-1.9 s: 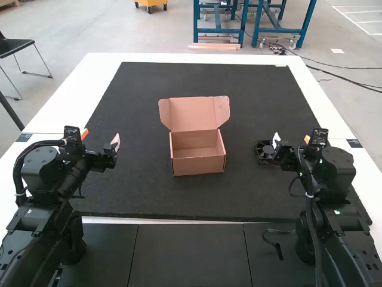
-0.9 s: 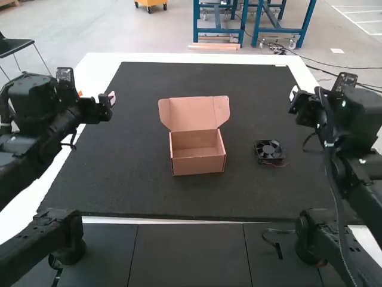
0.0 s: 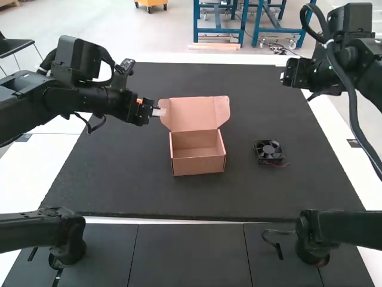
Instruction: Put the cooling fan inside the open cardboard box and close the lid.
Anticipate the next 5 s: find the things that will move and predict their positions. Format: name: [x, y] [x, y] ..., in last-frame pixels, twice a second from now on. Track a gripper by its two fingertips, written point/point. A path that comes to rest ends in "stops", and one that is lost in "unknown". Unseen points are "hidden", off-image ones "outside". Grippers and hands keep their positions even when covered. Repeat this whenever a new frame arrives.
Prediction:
black cooling fan: [269, 152] [269, 152] [269, 152] [269, 152] [269, 152] [269, 152] [269, 152] [270, 150] [272, 139] [274, 129] [261, 128]
robot's left gripper: [139, 103]/[162, 111] [133, 102]/[158, 112] [126, 100]/[152, 112] [127, 100]/[152, 111] [127, 99]/[152, 110] [127, 98]/[152, 110] [127, 97]/[152, 109] [127, 97]/[152, 109] [120, 96]/[146, 106] [120, 106]/[145, 118] [119, 116]/[143, 129]
robot's right gripper: [285, 80]/[315, 84] [291, 114]/[319, 115] [289, 131]/[315, 131] [283, 141]/[307, 141] [281, 140]/[305, 141] [280, 145]/[303, 146] [280, 151]/[303, 152] [281, 154]/[299, 154] [285, 154]/[285, 154] [286, 143]/[286, 143] [288, 122]/[288, 122]

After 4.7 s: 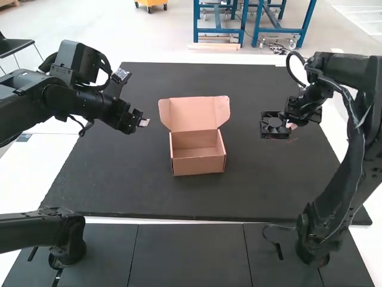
black cooling fan: [275, 125] [251, 129] [227, 134] [209, 144] [200, 143] [195, 138] [194, 137] [195, 141] [194, 154] stops
robot's left gripper: [120, 109]/[144, 122] [119, 116]/[143, 129] [119, 116]/[143, 129] [117, 119]/[142, 131] [117, 123]/[142, 134] [117, 122]/[142, 134] [118, 121]/[142, 133] [118, 121]/[143, 133] [118, 119]/[143, 130] [120, 114]/[145, 124] [126, 117]/[151, 126]
robot's right gripper: [290, 127]/[290, 127] [273, 125]/[273, 125] [242, 134]/[242, 134] [224, 147]/[224, 147] [215, 141]/[215, 141] [209, 136]/[209, 136] [208, 137]/[208, 137] [208, 143]/[208, 143] [205, 142]/[212, 144] [197, 132]/[214, 135] [210, 116]/[230, 111]

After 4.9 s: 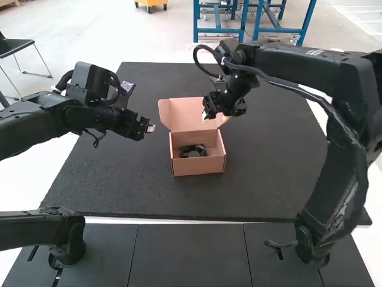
robot's left gripper: [126, 118]/[151, 127] [117, 110]/[143, 117] [120, 110]/[145, 116] [124, 111]/[148, 117] [128, 102]/[152, 108] [130, 101]/[154, 106] [142, 101]/[166, 107] stops
robot's right gripper: [207, 120]/[225, 117] [226, 116]/[249, 111] [228, 108]/[251, 105] [224, 110]/[246, 107] [222, 105]/[244, 102] [222, 100]/[242, 97] [225, 101]/[244, 99] [227, 96]/[239, 94] [229, 100]/[237, 99] [228, 102]/[234, 101] [229, 102]/[229, 102]

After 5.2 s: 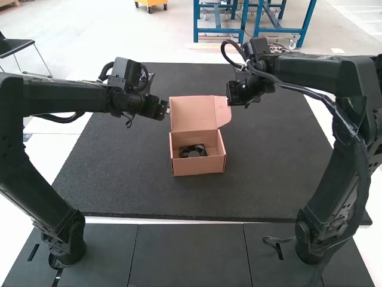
cardboard box with hinged lid: [197, 135] [197, 135] [196, 133] [196, 132] [196, 134] [196, 136] [197, 138] [197, 141] [198, 143] stops
robot's left gripper: [142, 104]/[166, 109] [141, 107]/[165, 112] [141, 108]/[164, 113] [147, 113]/[170, 119] [145, 109]/[168, 116] [145, 110]/[169, 117] [144, 117]/[167, 124] [143, 120]/[166, 127] [144, 122]/[168, 131] [141, 126]/[164, 136] [134, 117]/[158, 125]
robot's right gripper: [229, 103]/[229, 103] [226, 105]/[226, 105] [222, 110]/[222, 110] [224, 116]/[224, 116] [223, 120]/[223, 120] [222, 126]/[222, 126] [222, 131]/[222, 131] [221, 139]/[221, 139] [224, 146]/[224, 146] [221, 150]/[232, 148] [218, 137]/[237, 134]

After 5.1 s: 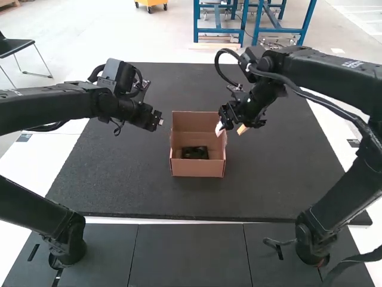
cardboard box with hinged lid: [198, 144] [198, 144] [198, 144] [198, 146] [198, 153] stops
robot's left gripper: [134, 111]/[159, 119] [140, 95]/[164, 102] [151, 92]/[175, 100] [151, 104]/[175, 114] [150, 120]/[172, 129] [150, 126]/[172, 136] [161, 131]/[182, 142] [159, 142]/[180, 154] [156, 141]/[177, 153] [140, 103]/[164, 112] [113, 96]/[141, 101]
robot's right gripper: [220, 132]/[240, 129] [235, 117]/[256, 113] [247, 127]/[270, 123] [247, 129]/[272, 125] [247, 129]/[271, 126] [247, 129]/[272, 126] [249, 128]/[274, 125] [249, 128]/[274, 125] [249, 128]/[274, 125] [253, 116]/[280, 115] [267, 86]/[296, 87]

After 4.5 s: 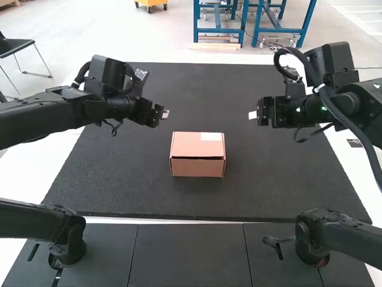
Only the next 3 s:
robot's left gripper: [140, 103]/[164, 112] [113, 96]/[141, 101] [92, 109]/[121, 112] [90, 118]/[119, 123] [93, 131]/[120, 134] [95, 133]/[122, 138] [95, 133]/[122, 139]
robot's right gripper: [253, 116]/[280, 115] [267, 86]/[296, 87] [272, 100]/[301, 100] [278, 124]/[306, 123] [276, 139]/[304, 139] stops

